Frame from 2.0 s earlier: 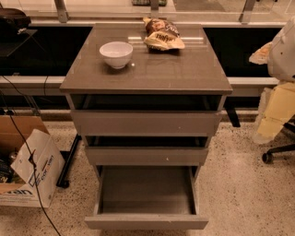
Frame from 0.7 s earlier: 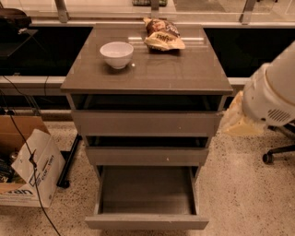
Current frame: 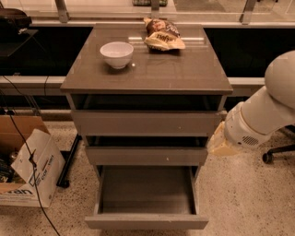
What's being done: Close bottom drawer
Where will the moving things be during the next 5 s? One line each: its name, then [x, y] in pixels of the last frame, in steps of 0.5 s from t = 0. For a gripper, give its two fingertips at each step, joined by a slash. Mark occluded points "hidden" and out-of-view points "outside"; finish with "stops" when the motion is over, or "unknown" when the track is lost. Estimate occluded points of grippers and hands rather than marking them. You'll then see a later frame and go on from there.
robot gripper with yellow fingers: [209, 151]/[212, 143] [207, 159]/[209, 151] [199, 174]/[201, 167] [191, 191]/[193, 185] [187, 204]/[189, 199] [184, 205]/[185, 201] [180, 206]/[181, 201] [176, 207]/[178, 202] [175, 210]/[176, 206] [173, 213]/[174, 209] [173, 218]/[174, 215]

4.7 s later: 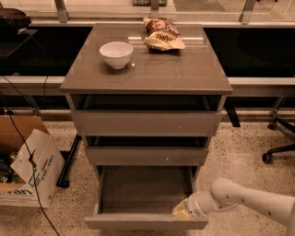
gray cabinet drawer: [147, 198] [147, 198] [147, 198] [147, 196] [147, 195] [147, 189] [147, 183] [147, 183] [147, 180] [147, 177] [147, 174]
robot gripper with yellow fingers: [173, 214]/[174, 210] [173, 220]/[174, 217] [173, 223]/[175, 220] [174, 224]/[175, 221] [175, 226]/[176, 223] [171, 219]/[172, 216] [169, 210]/[170, 207] [167, 208]/[168, 205] [162, 200]/[163, 197] [159, 196]/[162, 190] [156, 200]/[164, 184]

